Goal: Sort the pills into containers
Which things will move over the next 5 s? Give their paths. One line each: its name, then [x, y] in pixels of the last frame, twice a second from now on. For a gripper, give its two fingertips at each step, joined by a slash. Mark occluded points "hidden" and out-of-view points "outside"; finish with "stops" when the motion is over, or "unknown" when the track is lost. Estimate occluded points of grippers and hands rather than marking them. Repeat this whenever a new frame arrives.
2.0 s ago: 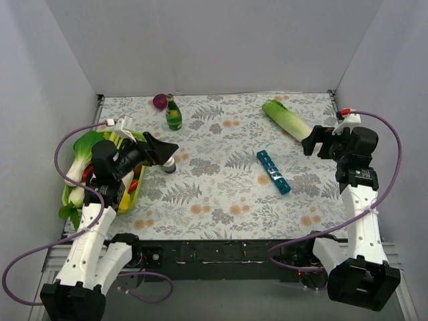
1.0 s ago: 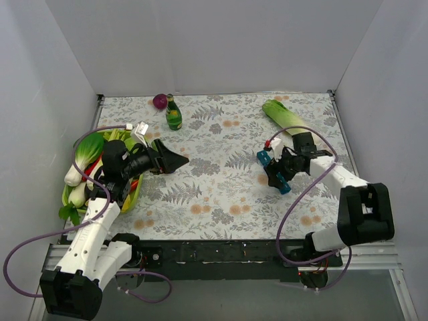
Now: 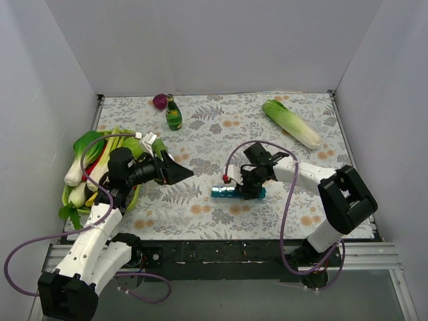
teal weekly pill organizer: [238, 192] [226, 191] [226, 191] [226, 191] [226, 191] [227, 182] [228, 175] [228, 175] [228, 166] stops
robot's left gripper: [183, 171]/[193, 172] [190, 180]/[199, 179] [195, 182]/[202, 181] [214, 187]/[215, 186] [219, 190]/[220, 190] [215, 193]/[215, 193] [217, 185]/[218, 185] [226, 174]/[227, 174] [224, 178]/[225, 178] [227, 171]/[227, 171] [225, 165]/[226, 165]
robot's right gripper: [245, 198]/[244, 188] [233, 198]/[230, 184] [236, 190]/[234, 171] [241, 186]/[241, 186] [240, 186]/[240, 186] [241, 193]/[241, 193] [243, 167]/[243, 167] [247, 165]/[247, 165] [250, 173]/[250, 173] [248, 164]/[249, 164] [247, 153]/[247, 153]

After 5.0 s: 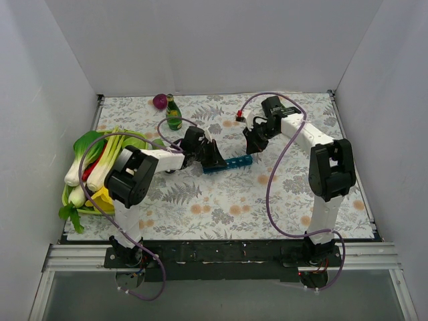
teal weekly pill organizer: [227, 164] [227, 164] [227, 164] [227, 164] [227, 164] [227, 164] [227, 164] [227, 164] [227, 164] [229, 166] [233, 173]
robot's left gripper: [226, 165]/[226, 165] [225, 163]/[226, 163] [225, 162]/[226, 162] [224, 161]/[225, 161] [223, 161]/[224, 160] [223, 156]/[224, 156] [221, 148]/[222, 148] [212, 150]/[215, 149] [178, 147]/[197, 157] [178, 166]/[194, 182] [184, 172]/[196, 191]
robot's right gripper: [247, 153]/[247, 153] [248, 154]/[248, 154] [246, 157]/[246, 157] [245, 154]/[246, 154] [247, 158]/[247, 158] [245, 157]/[248, 151] [239, 160]/[240, 156] [239, 163]/[241, 156] [235, 174]/[229, 155] [234, 174]/[230, 158] [234, 173]/[232, 164]

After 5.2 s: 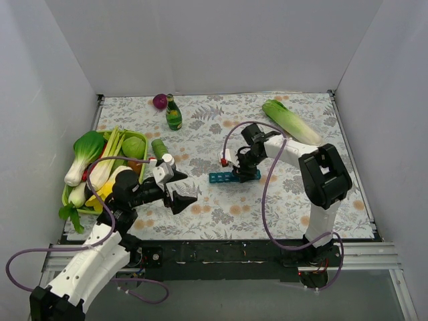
teal weekly pill organizer: [235, 177] [237, 187] [239, 194] [239, 194] [239, 194] [238, 195] [237, 195] [237, 194] [236, 193] [236, 193] [242, 183]
robot's left gripper: [188, 176]/[198, 198] [205, 190]/[208, 213] [210, 187]/[213, 209] [213, 185]/[216, 201] [214, 189]/[216, 198] [214, 193]/[216, 201] [214, 194]/[216, 202] [212, 185]/[217, 192] [207, 175]/[214, 179] [206, 174]/[212, 178] [202, 160]/[215, 166]
robot's right gripper: [240, 182]/[238, 173] [244, 199]/[243, 189] [243, 199]/[242, 189] [242, 198]/[241, 188] [242, 198]/[241, 188] [242, 200]/[241, 190] [242, 200]/[240, 190] [241, 198]/[240, 188] [241, 198]/[240, 188] [241, 198]/[239, 188] [244, 195]/[244, 185]

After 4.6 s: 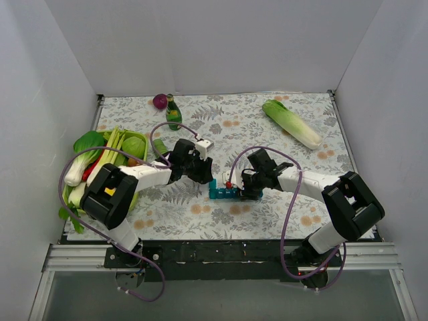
teal weekly pill organizer: [235, 193] [244, 179] [250, 170] stops
white pill bottle with dark label: hidden hidden [169, 164] [169, 164] [169, 164] [169, 164] [167, 164] [158, 162] [154, 161] hidden hidden
robot's left gripper: [206, 175]/[212, 179] [199, 150]/[213, 156] [173, 163]/[193, 173] [168, 167]/[190, 172] [148, 161]/[172, 162] [136, 165]/[160, 164] [136, 165]/[161, 164] [145, 165]/[168, 168] [147, 166]/[169, 169] [148, 164]/[171, 166] [149, 164]/[172, 165]
robot's right gripper: [241, 198]/[239, 188] [248, 191]/[248, 181] [254, 176]/[255, 163] [241, 169]/[240, 154] [180, 166]/[181, 152] [165, 168]/[172, 155] [165, 164]/[171, 155] [177, 166]/[178, 165] [163, 174]/[172, 160] [151, 168]/[166, 164] [148, 163]/[162, 162]

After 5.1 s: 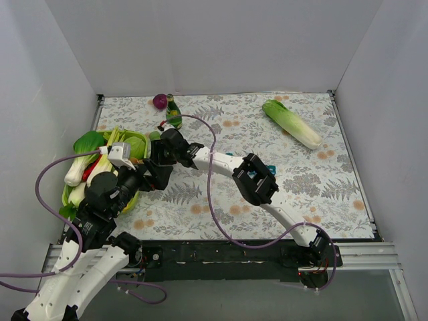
white pill bottle with dark label: hidden hidden [203, 179] [203, 181] [204, 184] [204, 187] [203, 188] [210, 190] [213, 192] hidden hidden
robot's left gripper: [149, 164]/[172, 165] [154, 169]/[173, 169] [178, 185]/[186, 174] [189, 186]/[196, 172] [195, 184]/[200, 173] [199, 187]/[202, 179] [197, 184]/[203, 178] [203, 185]/[214, 184] [205, 187]/[217, 188] [199, 186]/[219, 188] [201, 185]/[218, 192]
robot's right gripper: [150, 163]/[161, 161] [179, 175]/[188, 169] [203, 184]/[209, 177] [201, 187]/[204, 178] [201, 190]/[204, 181] [200, 191]/[202, 181] [206, 198]/[206, 179] [225, 197]/[222, 174] [230, 196]/[227, 174] [232, 197]/[228, 175] [233, 202]/[228, 180]

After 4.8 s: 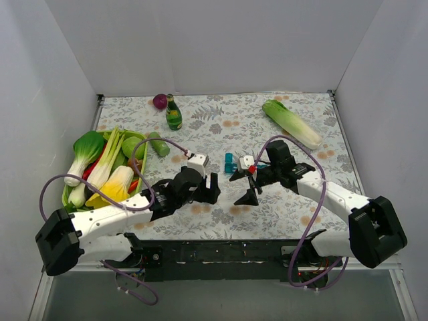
white pill bottle with dark label: hidden [212, 193] [213, 194] [222, 193] [229, 189] [231, 188] [230, 185] [233, 186] [241, 190] stops
robot's left gripper: [201, 185]/[219, 190] [206, 183]/[220, 188] [208, 184]/[217, 188] [213, 181]/[221, 181] [220, 182]/[226, 180] [220, 182]/[226, 179] [200, 173]/[215, 172] [203, 175]/[215, 195] [212, 178]/[221, 202] [216, 180]/[223, 206] [217, 179]/[223, 205]
robot's right gripper: [233, 202]/[229, 180] [233, 201]/[228, 179] [234, 202]/[229, 179] [231, 201]/[229, 179] [227, 199]/[226, 180] [226, 197]/[225, 186] [229, 199]/[226, 186] [236, 200]/[233, 187] [244, 202]/[241, 188] [244, 203]/[240, 189] [242, 204]/[239, 191]

